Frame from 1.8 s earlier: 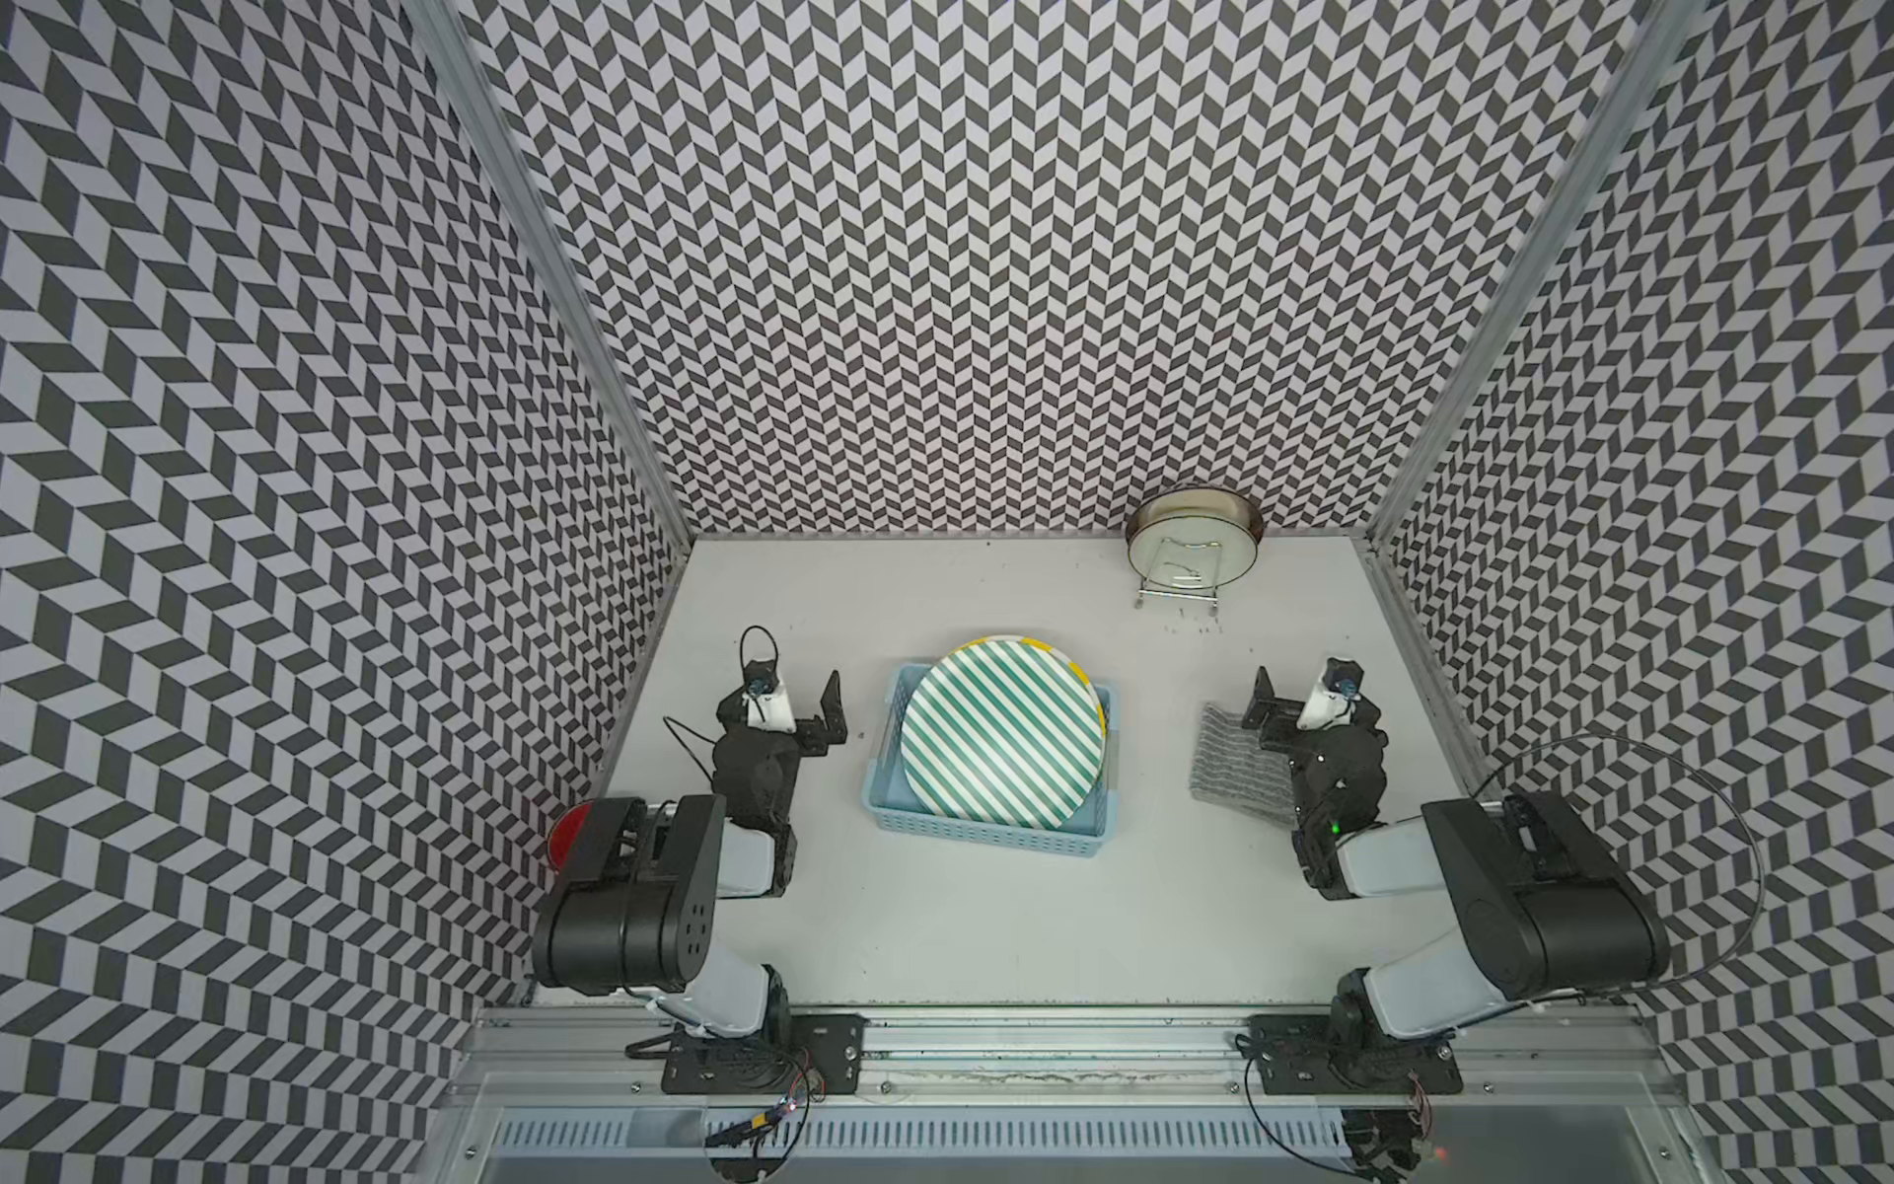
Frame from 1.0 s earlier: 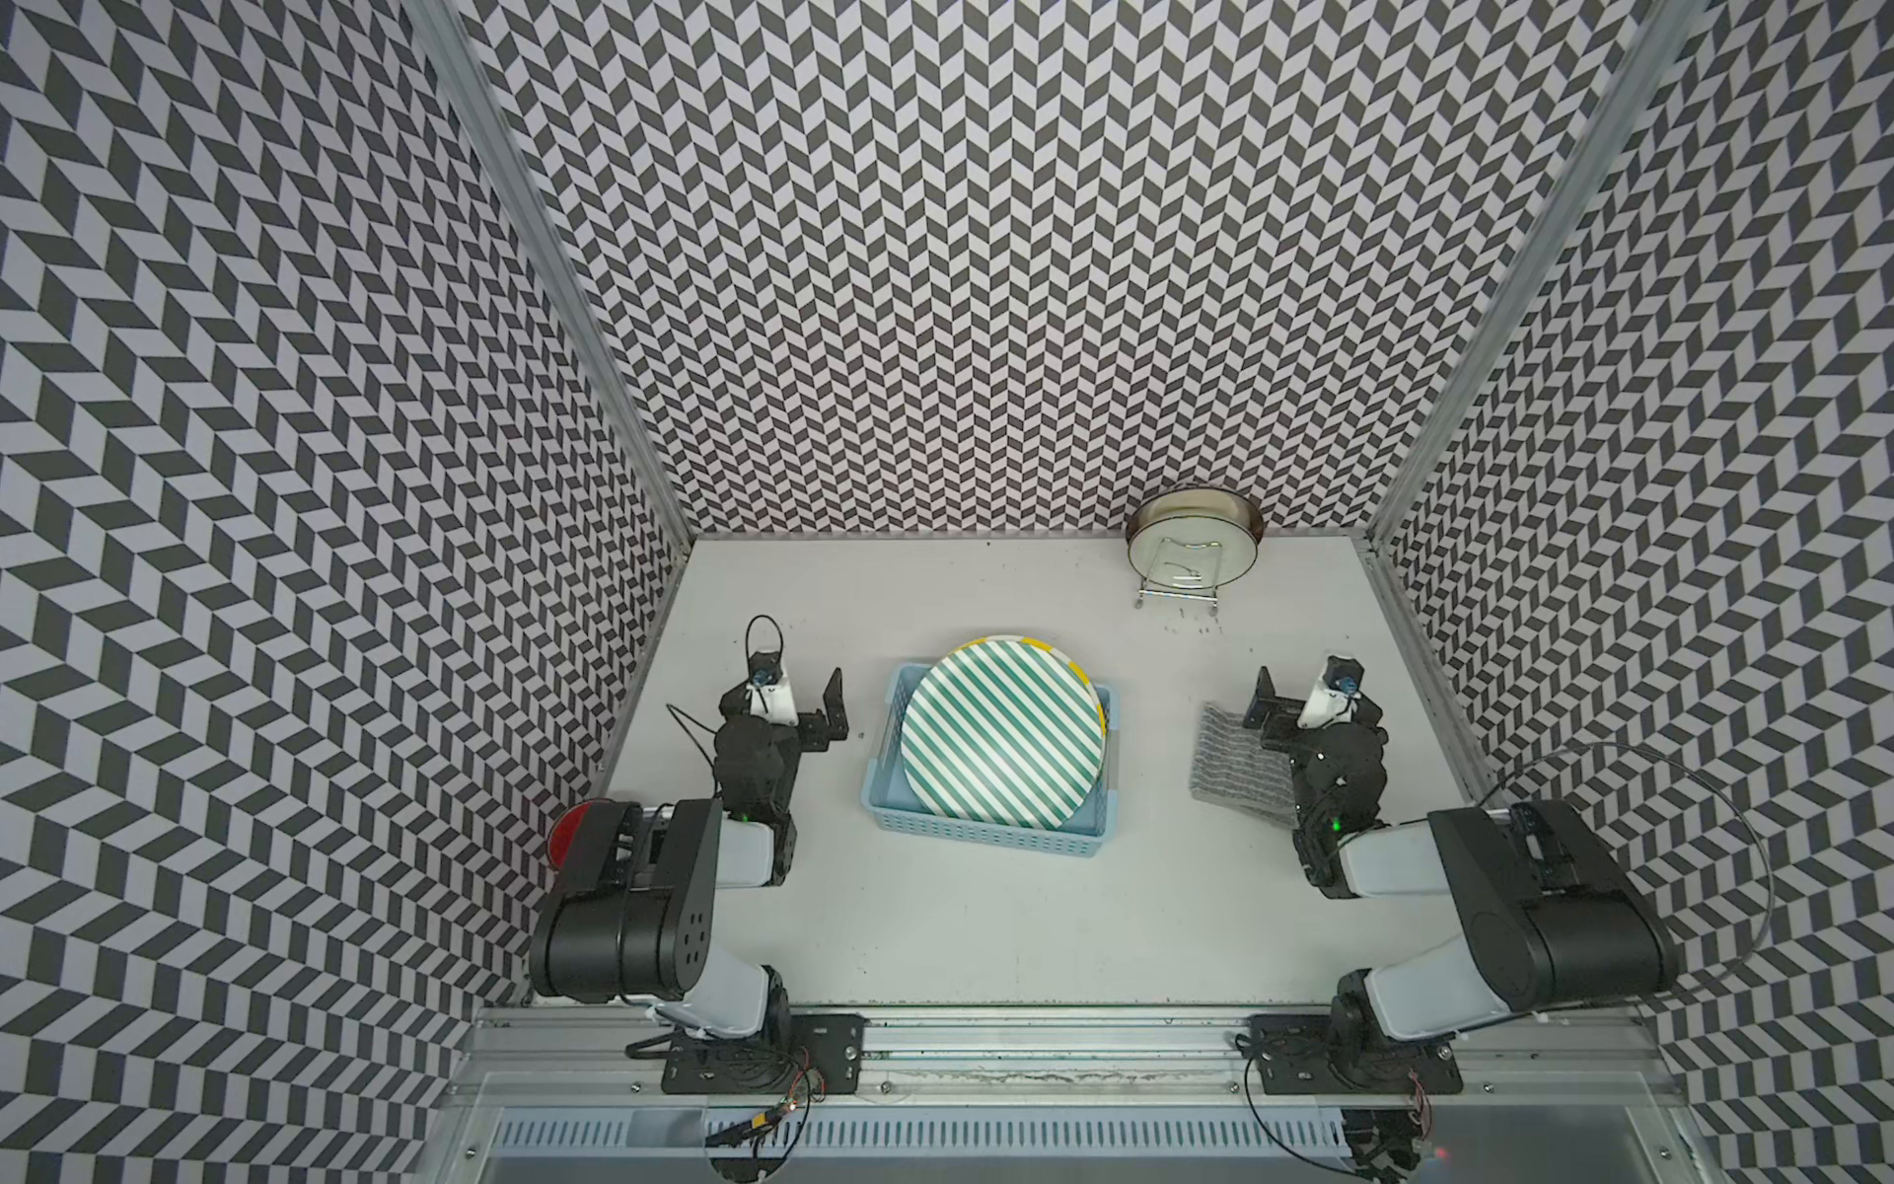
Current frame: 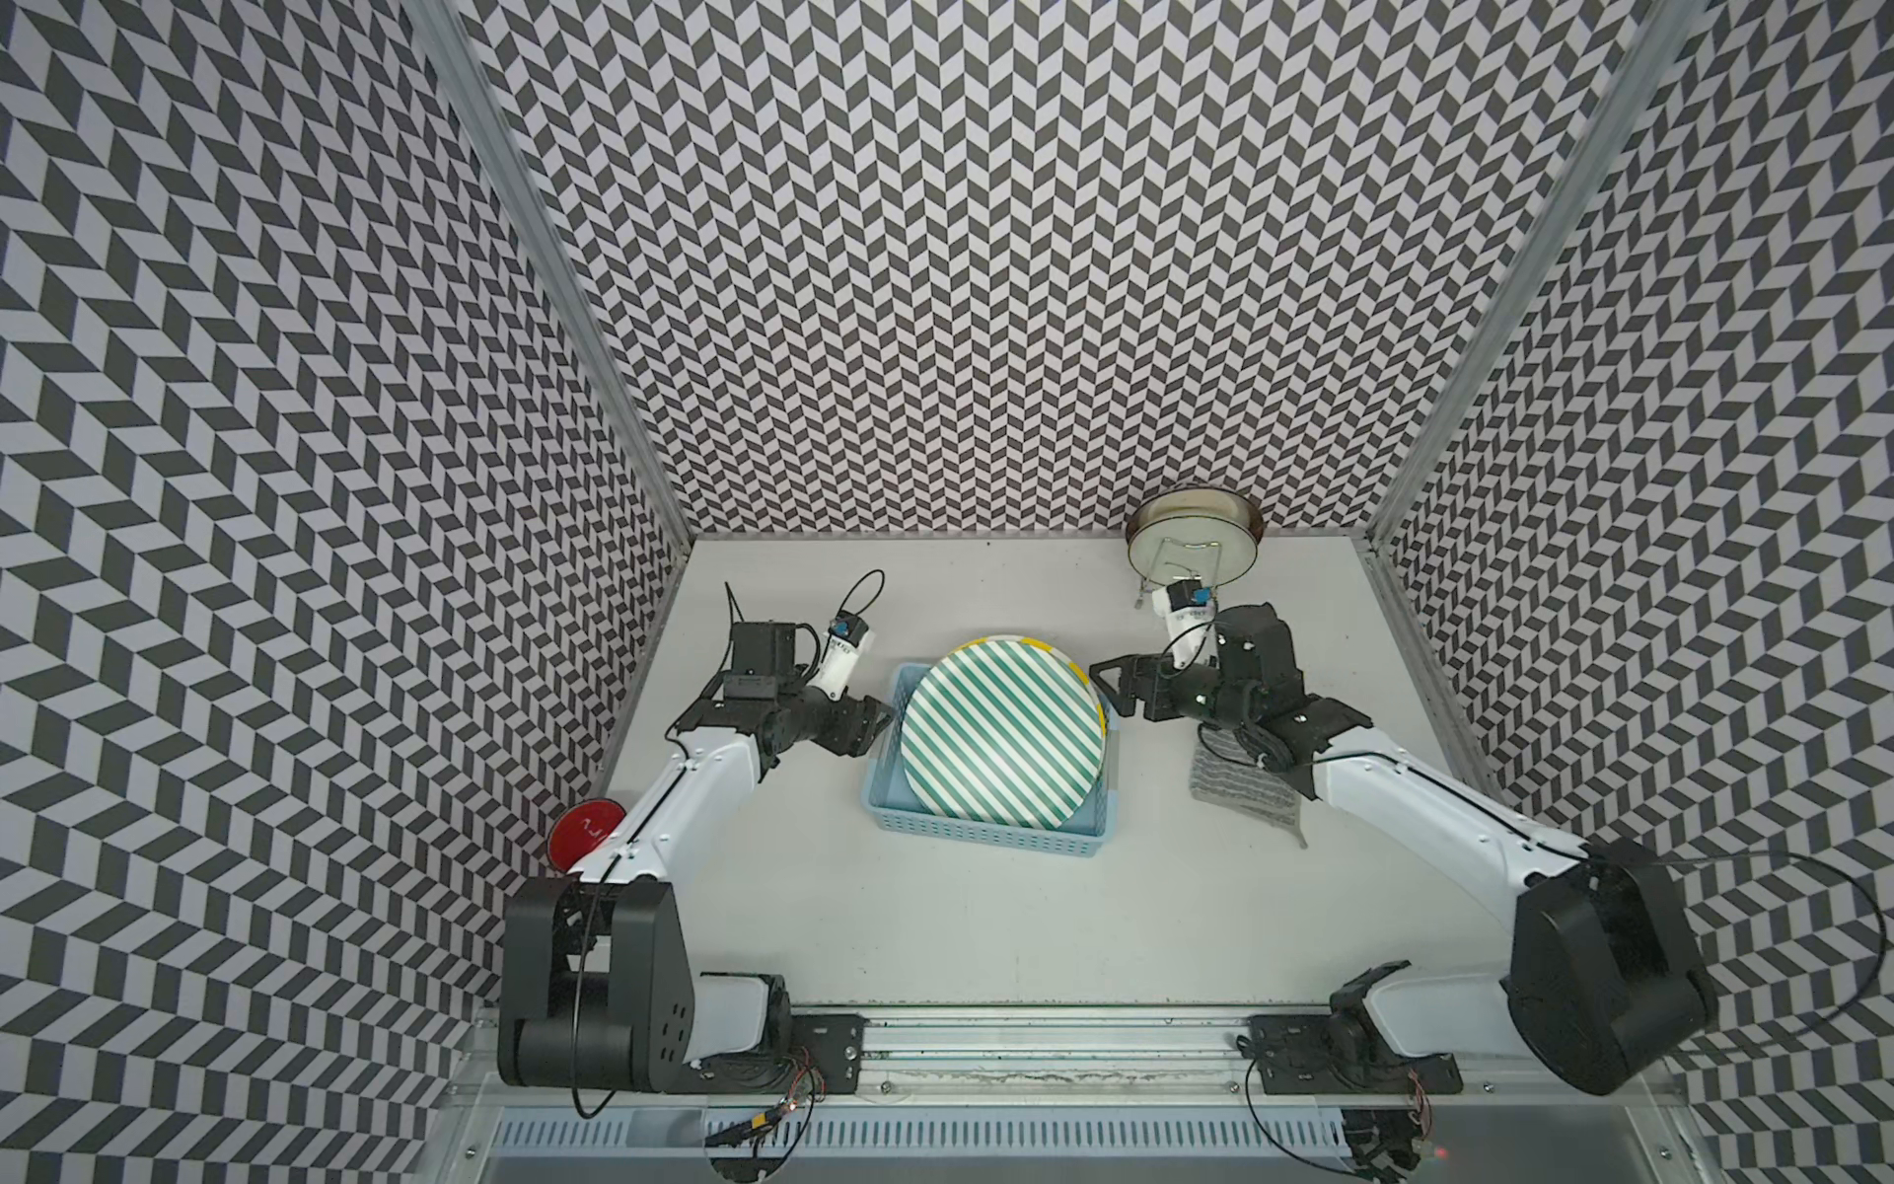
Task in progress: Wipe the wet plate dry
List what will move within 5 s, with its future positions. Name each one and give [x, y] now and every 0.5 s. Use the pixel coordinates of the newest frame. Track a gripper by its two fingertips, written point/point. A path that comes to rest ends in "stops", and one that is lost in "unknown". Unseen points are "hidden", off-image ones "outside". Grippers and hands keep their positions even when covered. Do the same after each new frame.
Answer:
robot's left gripper: [845, 691]/[891, 715] [858, 709]/[897, 731] [863, 715]/[901, 737] [865, 717]/[902, 739] [866, 718]/[903, 739] [868, 721]/[905, 742] [870, 724]/[907, 745] [863, 693]/[900, 717] [882, 667]/[902, 683] [892, 686]/[904, 697] [893, 686]/[900, 691]
robot's right gripper: [1092, 669]/[1140, 665] [1052, 713]/[1097, 699] [1055, 721]/[1099, 708] [1057, 719]/[1103, 705] [1055, 720]/[1098, 708] [1048, 725]/[1088, 713] [1035, 724]/[1074, 713] stops

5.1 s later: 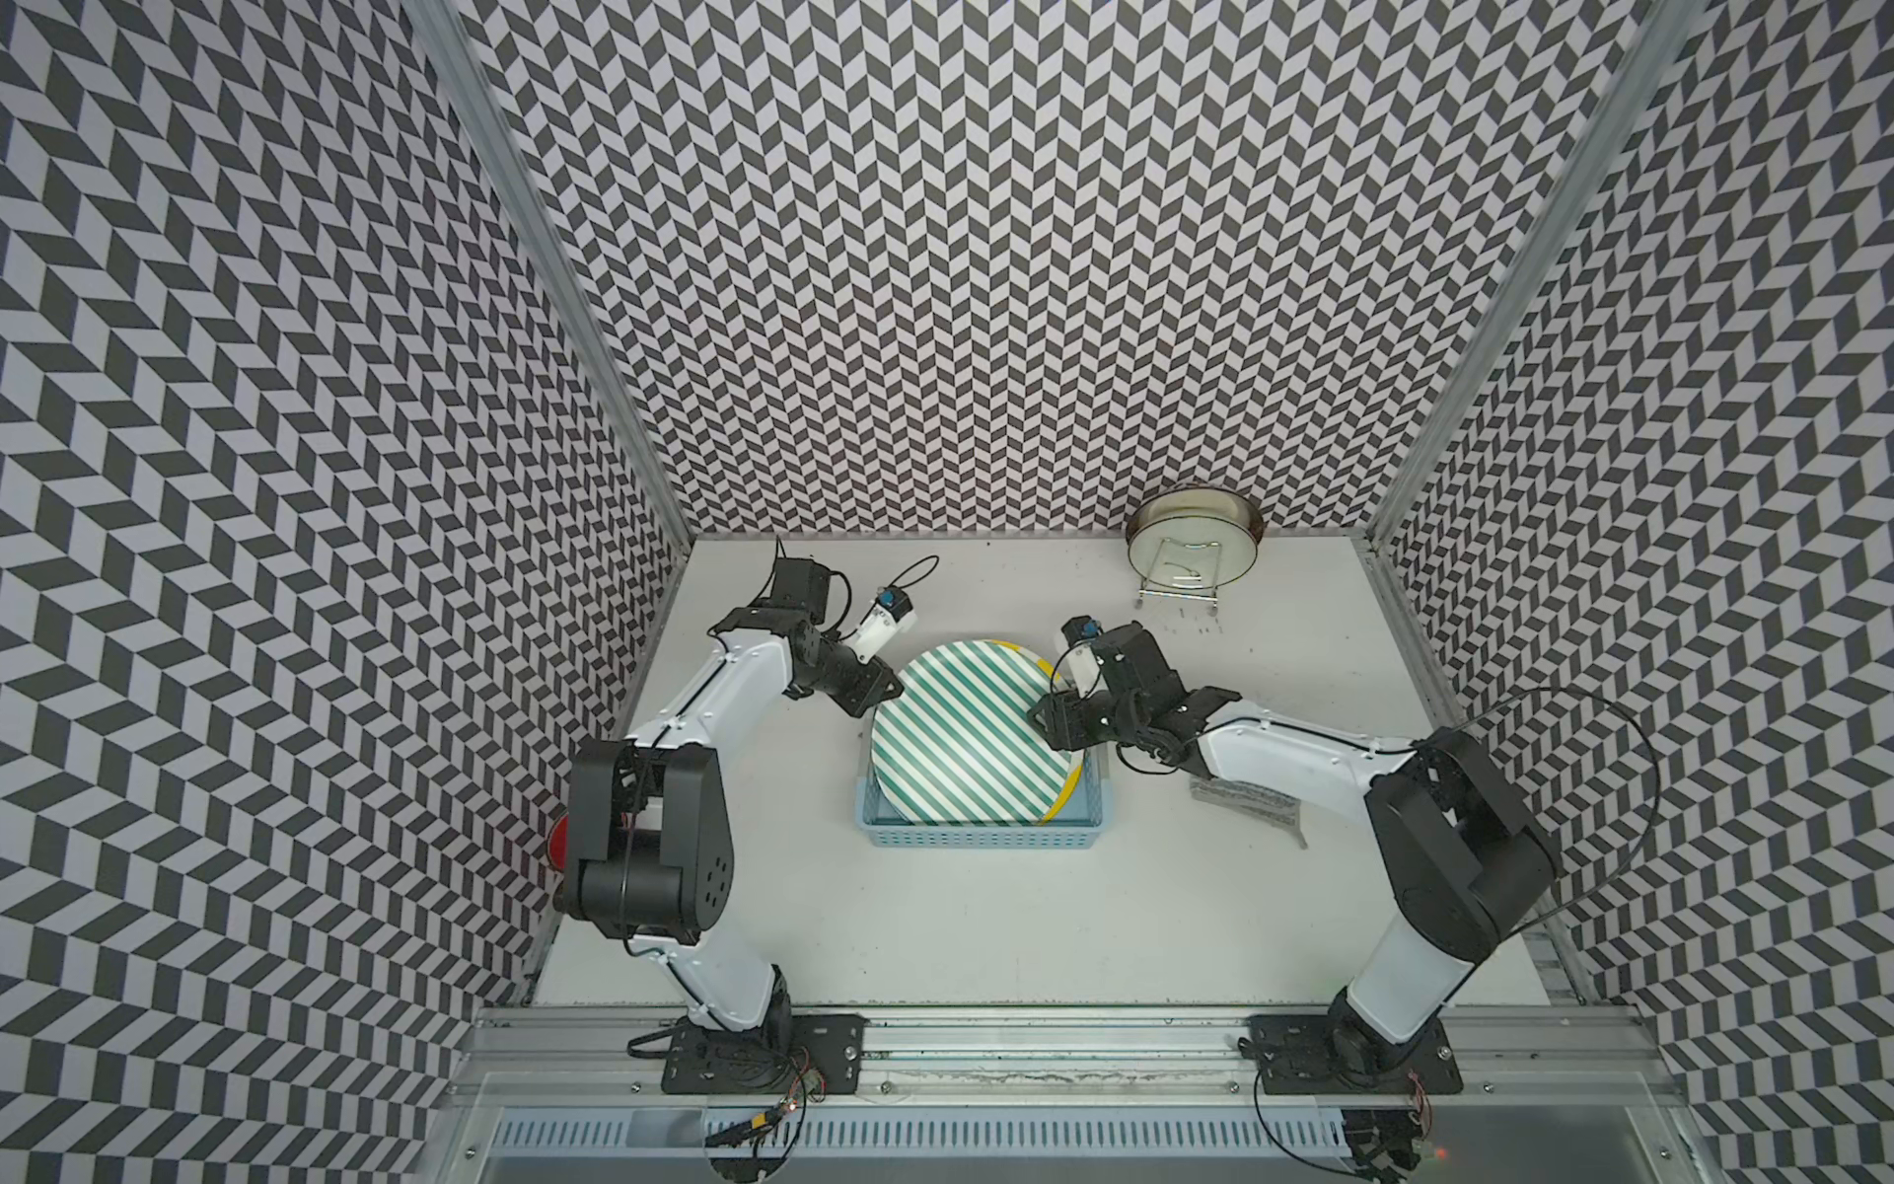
green striped plate: [971, 731] [974, 731] [985, 728] [985, 726] [997, 746] [1007, 753] [1009, 757] [1019, 722] [982, 628] [994, 616] [991, 613]
robot's left gripper: [893, 686]/[900, 691] [902, 677]/[907, 682] [925, 667]/[928, 671] [928, 662]/[931, 665] [952, 689]/[954, 693] [964, 697]/[968, 704] [972, 713]/[974, 718] [980, 684]/[982, 689] [905, 594]/[909, 596] stops
robot's right gripper: [1027, 718]/[1064, 709] [1031, 719]/[1070, 710] [1053, 690]/[1095, 679] [1065, 698]/[1109, 687] [1061, 697]/[1105, 684] [1064, 705]/[1094, 693] [1067, 705]/[1091, 694] [1121, 652]/[1161, 646] [1218, 677]/[1268, 700] [1231, 746]/[1278, 768] [1264, 744]/[1268, 746]

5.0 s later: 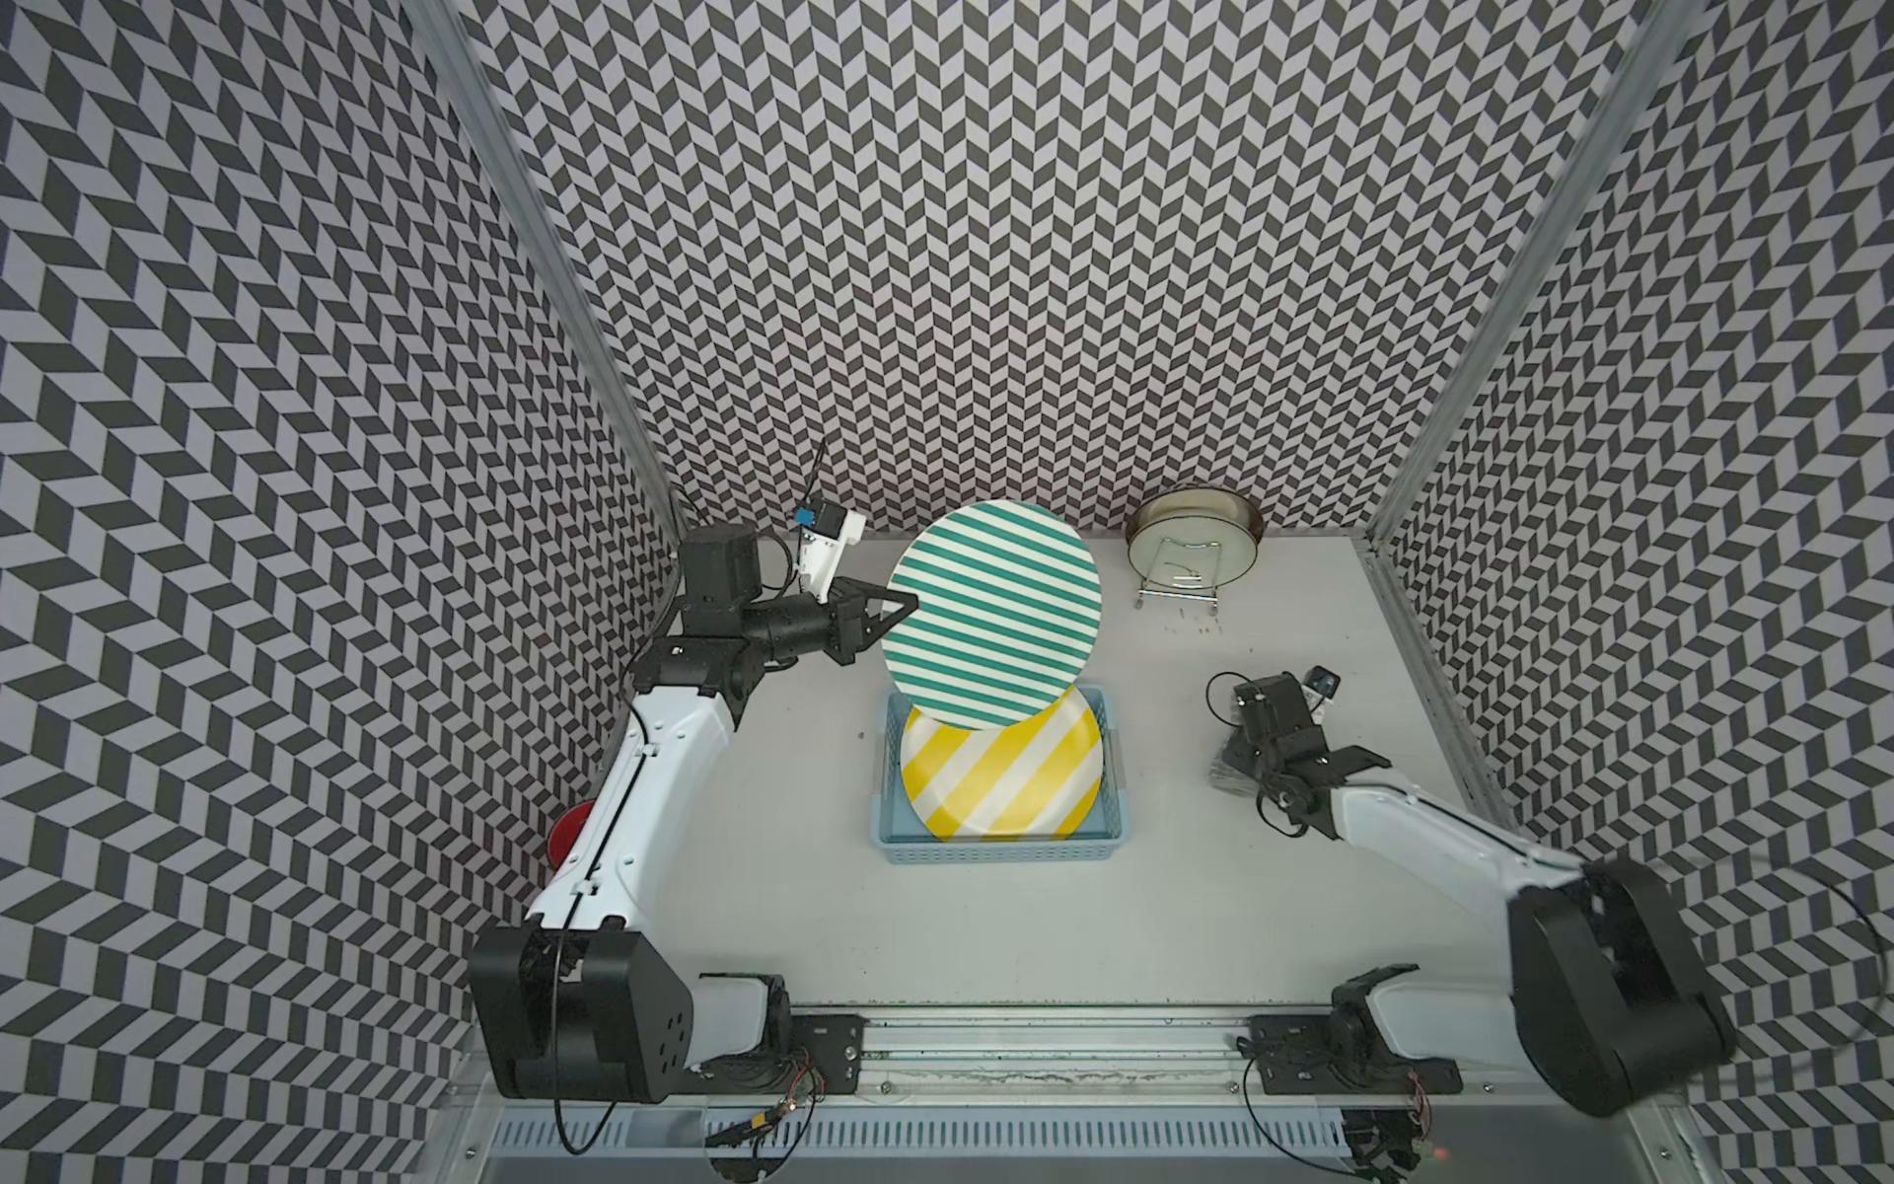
green striped plate: [991, 613] [1003, 622] [1013, 636] [1021, 645] [1021, 639] [1023, 639] [1019, 639] [1023, 630] [1023, 623] [1019, 623] [1026, 663]
gray striped cloth: [1252, 758] [1175, 601] [1112, 589] [1086, 592] [1062, 602] [971, 608] [1081, 641] [1011, 660] [958, 683] [1045, 704] [1176, 657]
robot's left gripper: [910, 598]/[913, 600] [924, 605]/[927, 607] [955, 620]/[957, 622] [952, 623]/[955, 625] [949, 618]/[951, 620] [947, 618]/[950, 619] [947, 617]/[950, 618] [945, 610]/[948, 612] [947, 607]/[950, 608] [945, 603]/[948, 604] [948, 617]/[951, 621]
robot's right gripper: [1264, 744]/[1268, 746] [1179, 594]/[1182, 594] [997, 549]/[1001, 549] [1093, 586]/[1098, 586] [1045, 592]/[1049, 592] [954, 602]/[958, 602] [1105, 634]/[1109, 635] [1019, 659]/[1023, 658] [942, 665]/[946, 664] [1049, 699]/[1052, 698] [1187, 651]/[1191, 652]

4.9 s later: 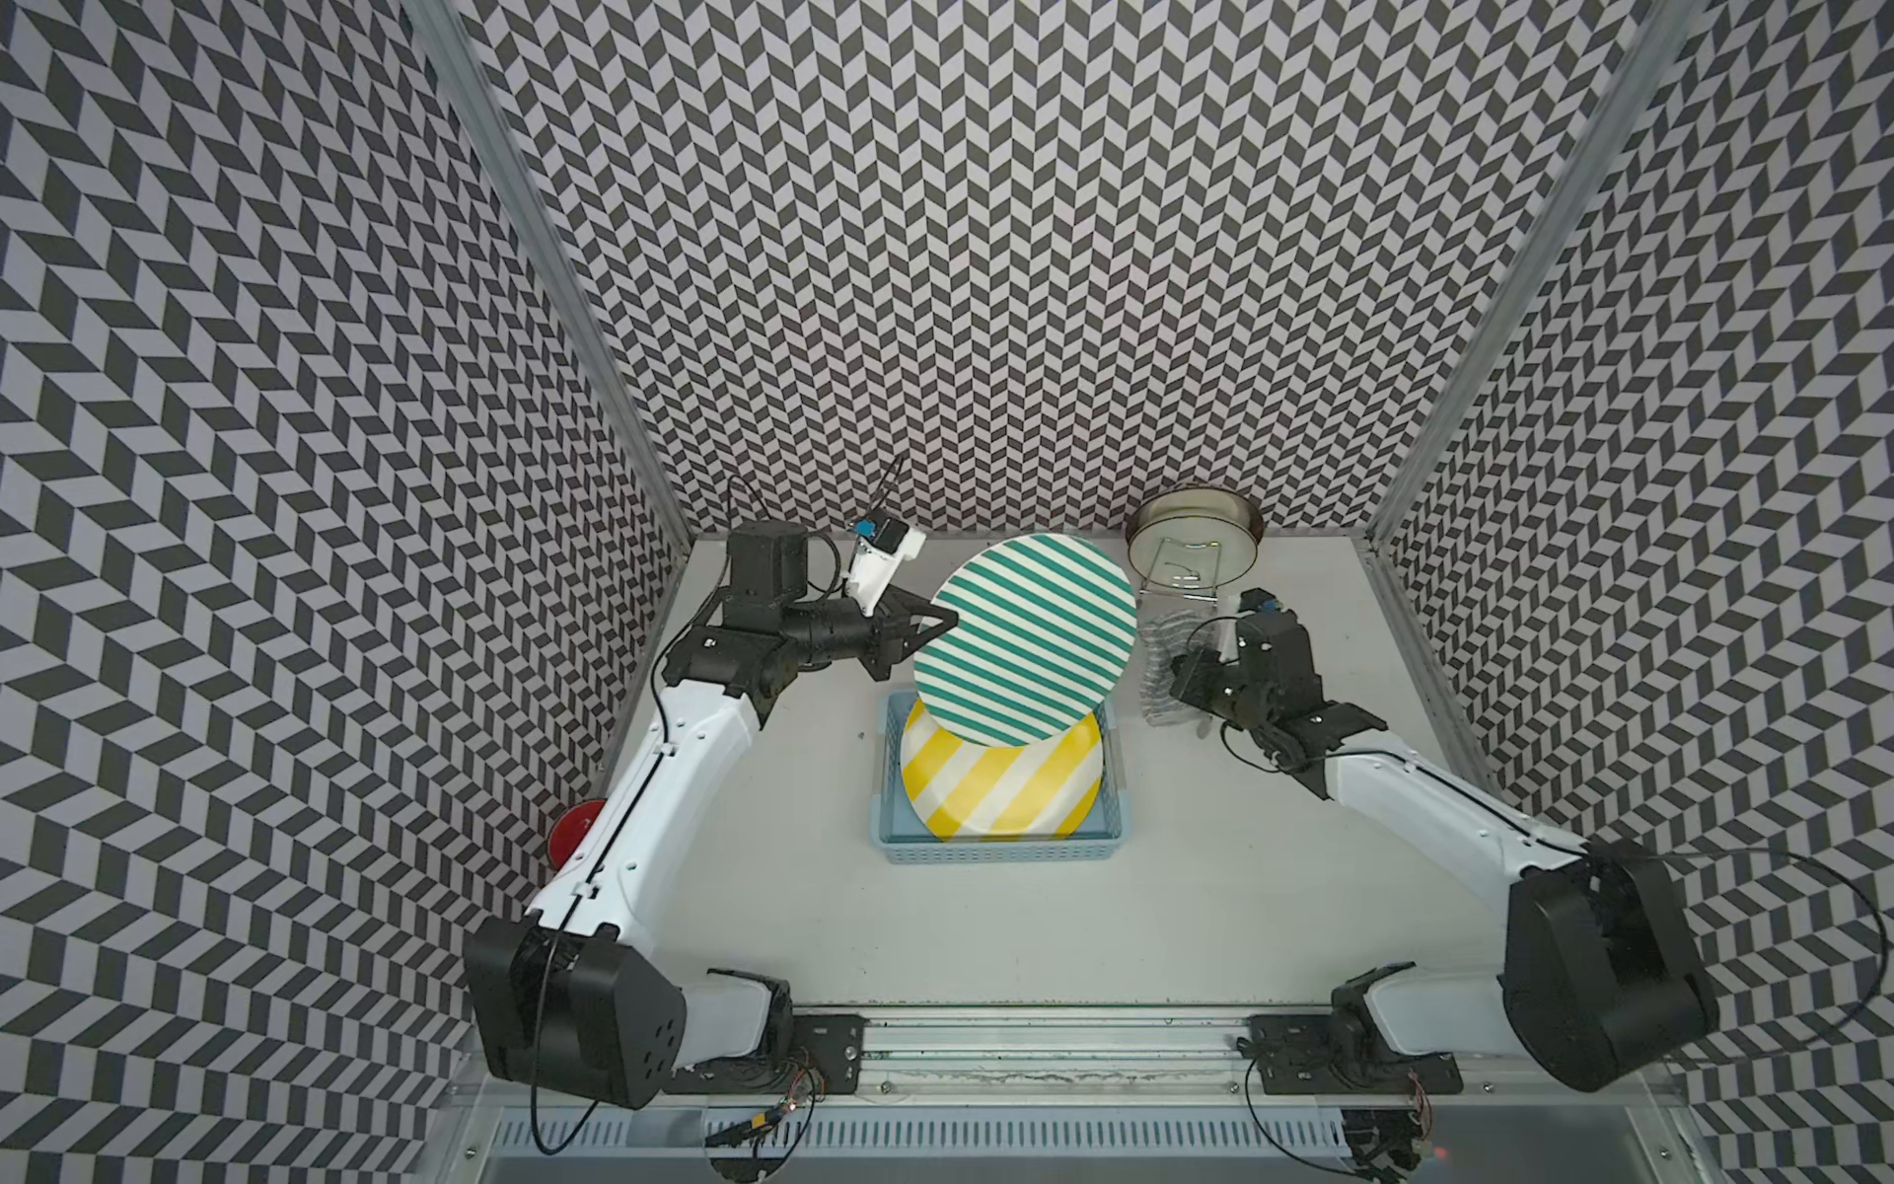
green striped plate: [1024, 639] [1033, 758] [1048, 805] [1051, 816] [1039, 796] [1023, 777] [1007, 760] [992, 743] [981, 727] [975, 707] [985, 678]
gray striped cloth: [1178, 666] [1169, 622] [1038, 676] [1031, 708] [1038, 704] [1043, 690] [1048, 675] [1053, 660] [1061, 653] [1068, 648] hidden
robot's left gripper: [949, 613]/[952, 616] [972, 705]/[974, 710] [997, 754]/[997, 760] [1001, 760]/[1002, 766] [995, 742]/[995, 748] [966, 717]/[967, 724] [946, 703]/[947, 709] [927, 691]/[929, 697] [912, 664]/[914, 670] [910, 642]/[912, 647] [909, 614]/[911, 618]
robot's right gripper: [1172, 663]/[1176, 665] [1155, 619]/[1157, 619] [1015, 675]/[1014, 674] [1005, 731]/[1004, 729] [1009, 729]/[1007, 727] [1021, 706]/[1020, 704] [1026, 700]/[1024, 698] [1042, 685]/[1041, 682] [1055, 670]/[1055, 668] [1057, 667]/[1057, 665] [1071, 665]/[1071, 663]

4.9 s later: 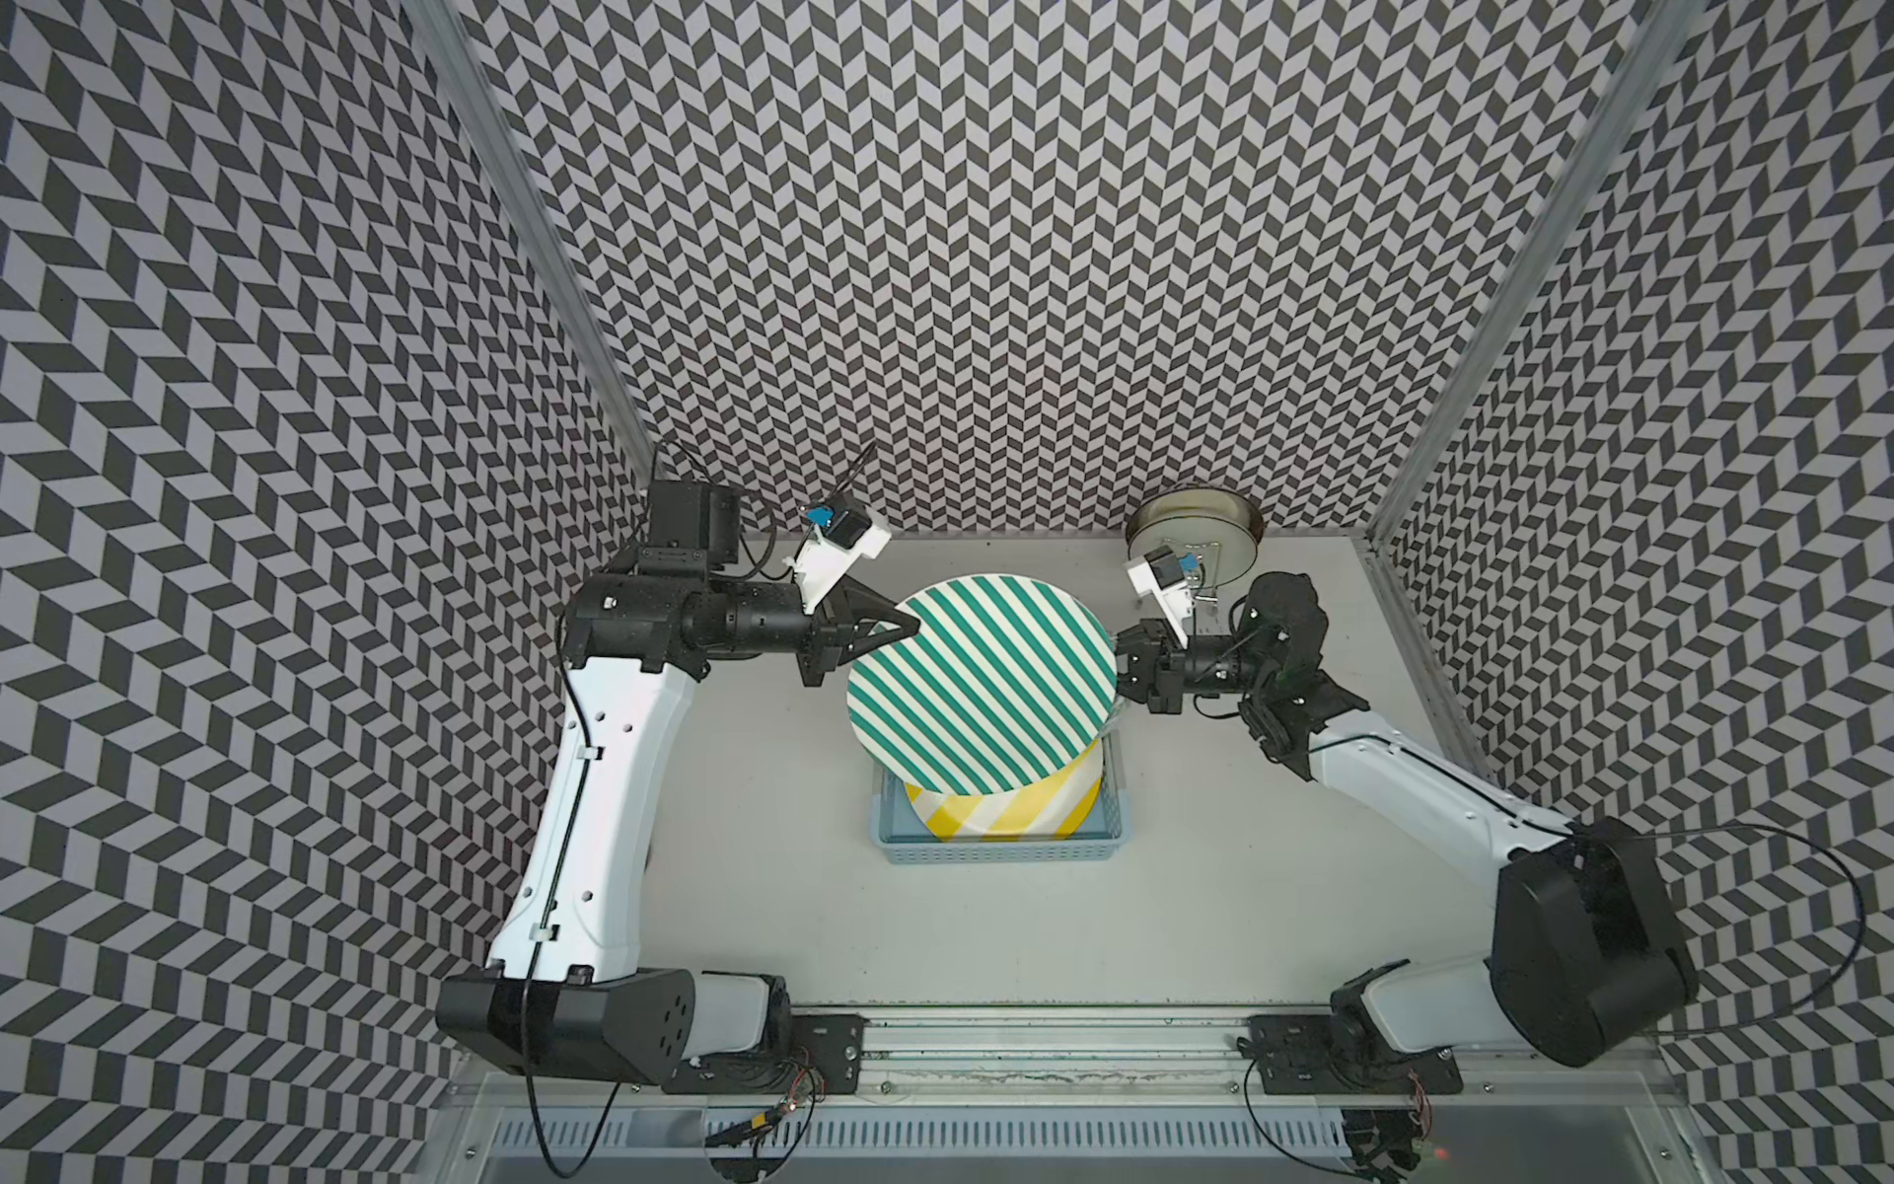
green striped plate: [983, 684] [992, 654] [1002, 625] [1003, 597] [1000, 584] [1002, 581] [1006, 578] [1008, 575] [1000, 579] [992, 583] [986, 588]
gray striped cloth: hidden hidden [1110, 690] [1097, 700] [1062, 722] [1009, 729] [955, 715] [934, 698] [1034, 695] [1134, 692] [1213, 700]
robot's left gripper: [909, 616]/[911, 620] [909, 590]/[912, 593] [911, 573]/[913, 575] [903, 556]/[905, 556] [901, 556]/[903, 555] [908, 564]/[909, 562] [914, 566]/[915, 564] [914, 563]/[916, 562] [917, 569]/[918, 568] [900, 565]/[902, 564] [900, 564]/[902, 564]
robot's right gripper: [1069, 666]/[1068, 664] [1074, 665]/[1073, 663] [1088, 660]/[1088, 658] [1087, 651]/[1088, 649] [1048, 685]/[1051, 682] [996, 701]/[1000, 698] [948, 686]/[952, 683] [899, 642]/[903, 639] [885, 636]/[890, 634] [1073, 589]/[1077, 587] [1228, 723]/[1232, 725]

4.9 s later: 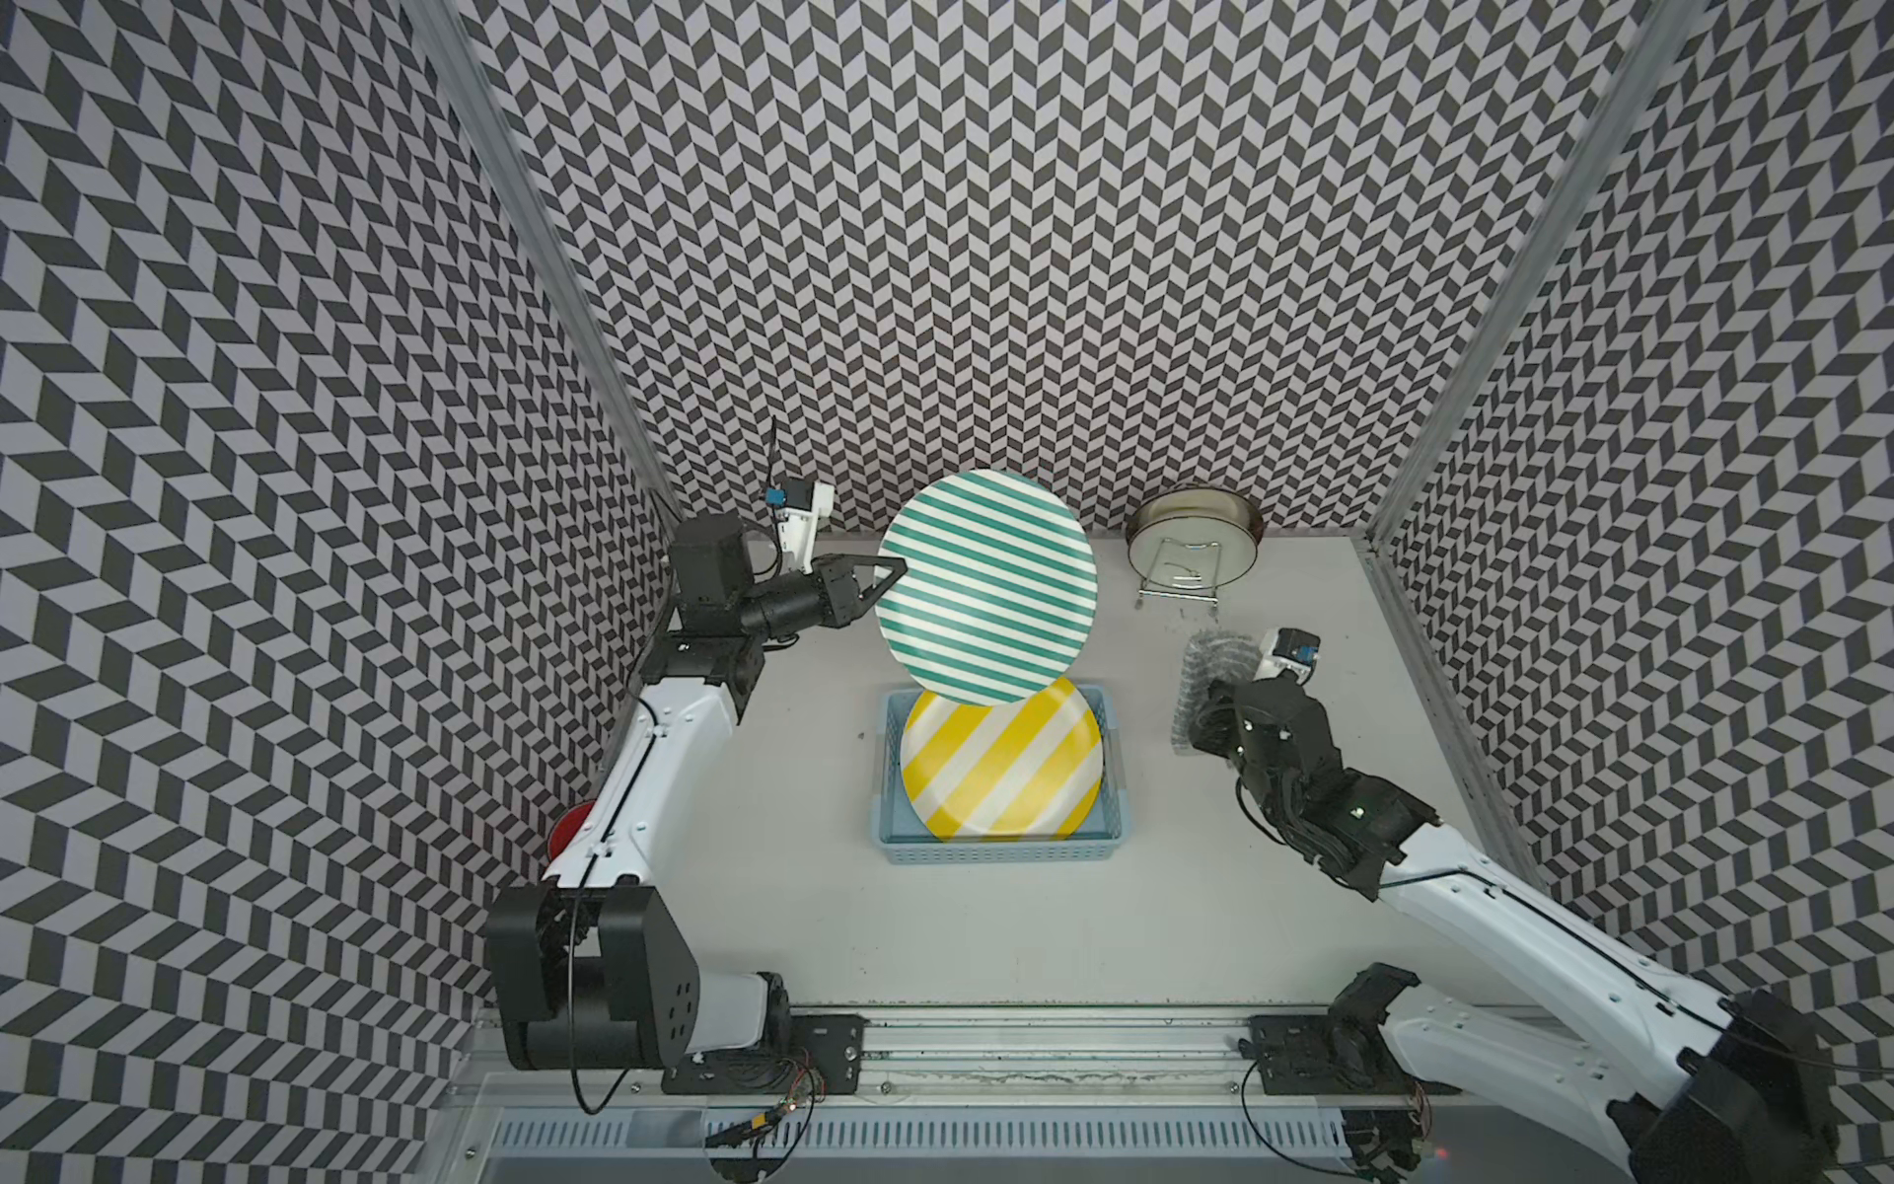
green striped plate: [985, 586] [989, 598] [1001, 620] [1042, 674] [1090, 666] [1259, 654] [1317, 666] [1327, 678] stops
gray striped cloth: [1213, 690] [1212, 742] [1210, 784] stops
robot's left gripper: [900, 565]/[902, 565] [901, 567]/[903, 568] [914, 585]/[916, 586] [959, 630]/[960, 631] [949, 601]/[973, 625] [895, 574]/[943, 599] [889, 597]/[939, 621] [887, 600]/[938, 624] [887, 601]/[937, 626] [876, 603]/[931, 627] [851, 621]/[913, 649]
robot's right gripper: [1217, 681]/[1221, 683] [1185, 750]/[1244, 768] [1174, 654]/[1232, 658] [1131, 681]/[1159, 669] [1167, 655]/[1169, 654] [1334, 675]/[1336, 678] [1382, 709]/[1383, 714] [1368, 697]/[1369, 702] [1371, 713]/[1378, 754] [1362, 702]/[1378, 764] [1194, 667]/[1233, 688]

